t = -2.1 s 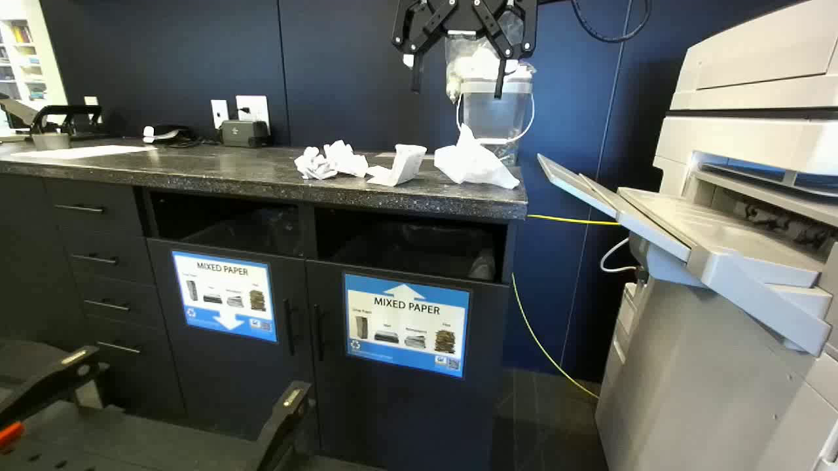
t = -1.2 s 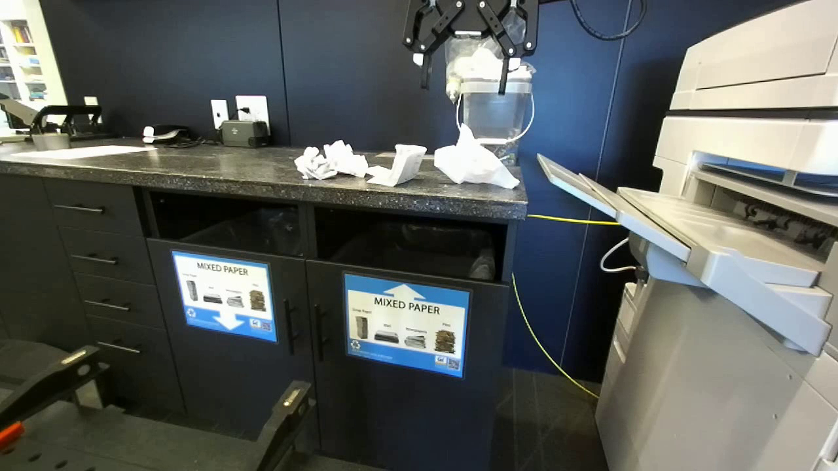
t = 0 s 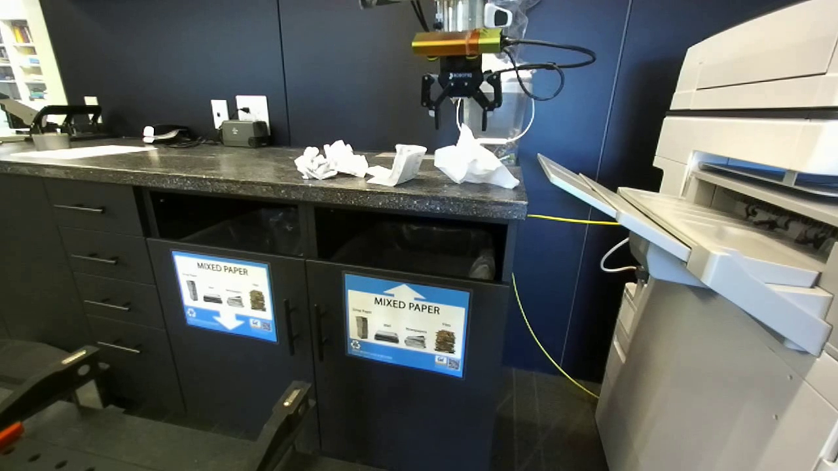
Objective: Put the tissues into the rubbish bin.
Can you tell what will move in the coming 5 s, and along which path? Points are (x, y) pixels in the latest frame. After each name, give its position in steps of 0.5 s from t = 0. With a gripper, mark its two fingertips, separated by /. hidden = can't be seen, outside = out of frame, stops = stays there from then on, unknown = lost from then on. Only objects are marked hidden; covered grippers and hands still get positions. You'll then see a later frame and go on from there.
large crumpled white tissue: (474, 162) (474, 162) (475, 162) (478, 162) (480, 161) (481, 159) (483, 157) (476, 157) (463, 158) (450, 160) (429, 195)
gripper: (484, 129)/(441, 129) (490, 146)/(449, 145) (490, 155)/(451, 153) (491, 161)/(453, 159) (490, 164)/(457, 162) (479, 166)/(467, 166) (476, 168)/(472, 168) (470, 174)/(466, 173) (457, 176)/(452, 176) (443, 179)/(438, 178) (435, 190)/(430, 190)

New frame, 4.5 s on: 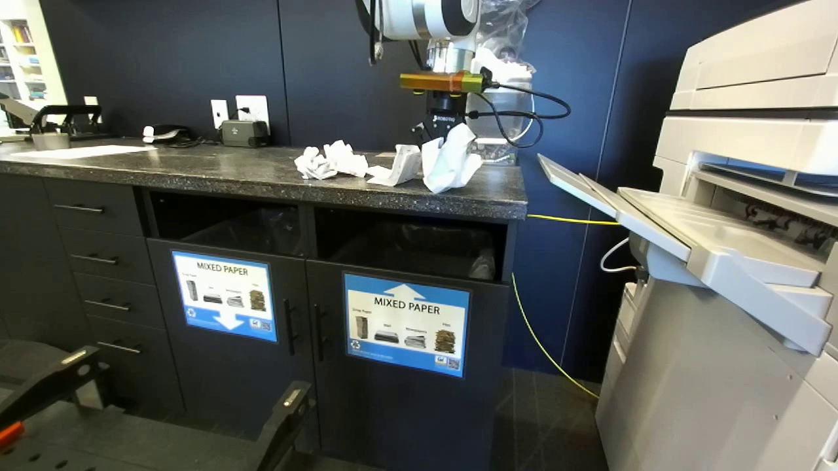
large crumpled white tissue: (449, 160) (427, 198) (405, 236) (367, 269) (369, 278) (389, 279) (407, 280) (423, 272) (441, 246) (450, 250) (458, 254)
gripper: (442, 179)/(438, 179) (434, 193)/(429, 192) (411, 245)/(405, 245) (356, 290)/(350, 290) (366, 276)/(361, 276) (382, 282)/(378, 282) (396, 278)/(391, 278) (407, 270)/(403, 271) (423, 240)/(419, 241) (428, 247)/(424, 248) (440, 244)/(436, 244)

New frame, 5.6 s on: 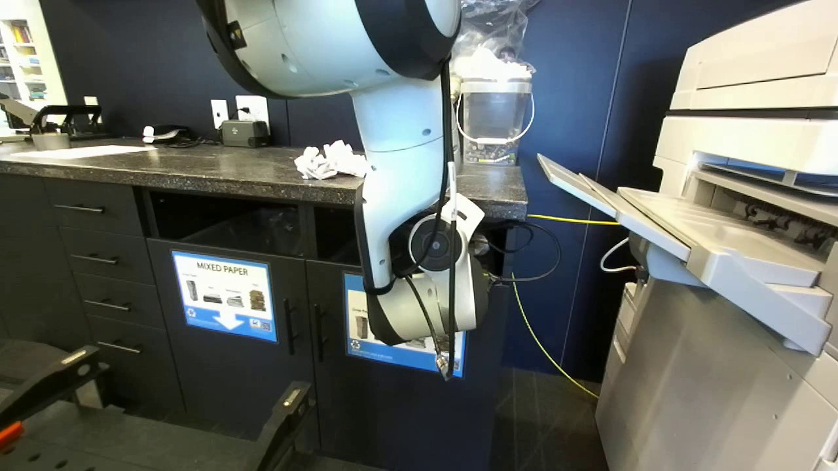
gripper: (443, 239)/(439, 240) (449, 239)/(432, 241) (458, 242)/(422, 245) (455, 257)/(418, 259) (457, 254)/(419, 259) (467, 247)/(427, 256) (484, 263)/(437, 275) (510, 266)/(450, 281) (548, 256)/(475, 273) (548, 200)/(474, 223) (474, 161)/(403, 176)

